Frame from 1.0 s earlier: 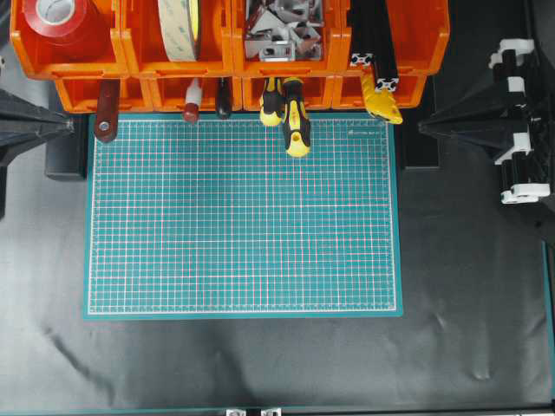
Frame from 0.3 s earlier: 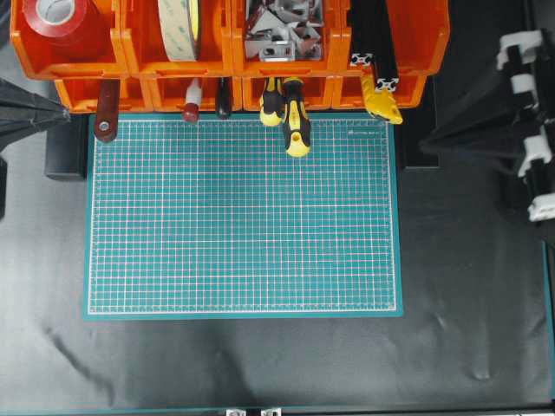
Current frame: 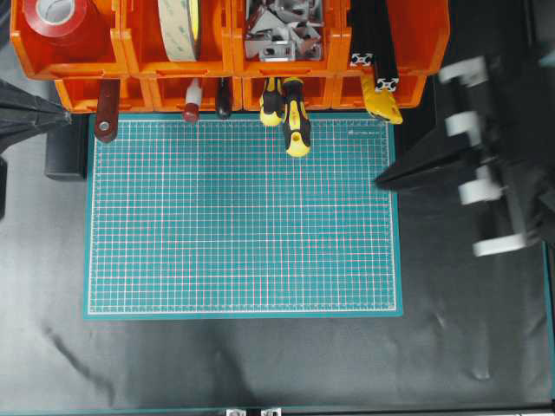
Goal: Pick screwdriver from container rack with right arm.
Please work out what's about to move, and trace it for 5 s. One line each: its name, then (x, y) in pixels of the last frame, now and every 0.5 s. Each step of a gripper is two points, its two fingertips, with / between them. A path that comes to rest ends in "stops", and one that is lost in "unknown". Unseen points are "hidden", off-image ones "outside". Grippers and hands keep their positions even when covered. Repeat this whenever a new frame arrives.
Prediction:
large yellow and black screwdriver: (293, 85) (293, 85) (293, 85) (293, 85) (293, 85) (293, 85) (299, 85) (320, 101) (313, 189) (303, 262) (268, 249)
robot's left gripper: (72, 109)/(71, 117) (66, 110)/(65, 118) (66, 111)/(66, 119) (68, 113)/(67, 121) (69, 115)/(69, 123) (70, 115)/(69, 123) (69, 117)/(68, 125) (68, 117)/(68, 125) (57, 133)/(56, 141) (6, 145)/(3, 154) outside
robot's right gripper: (385, 187)/(382, 174) (329, 164)/(329, 153) (332, 185)/(334, 176) (310, 195)/(310, 150) (298, 158)/(297, 113) (292, 148)/(291, 111) (299, 135)/(302, 110) (319, 156)/(325, 133) (327, 251)/(330, 234) (330, 331)/(325, 322) (299, 317)/(287, 305)

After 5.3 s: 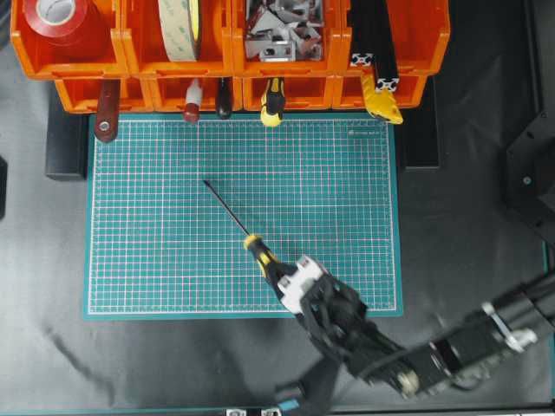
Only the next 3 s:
large yellow and black screwdriver: (248, 239) (234, 217) (233, 210) (257, 193) (273, 177) stops
robot's left gripper: outside (19, 145)/(16, 153) (17, 144)/(14, 153) (16, 146)/(14, 154) stops
robot's right gripper: (280, 282)/(266, 267) (259, 253)/(244, 236) (259, 260)/(244, 242) (273, 272)/(246, 238) (276, 278)/(252, 240) (289, 283)/(280, 230) (321, 279)/(318, 220)

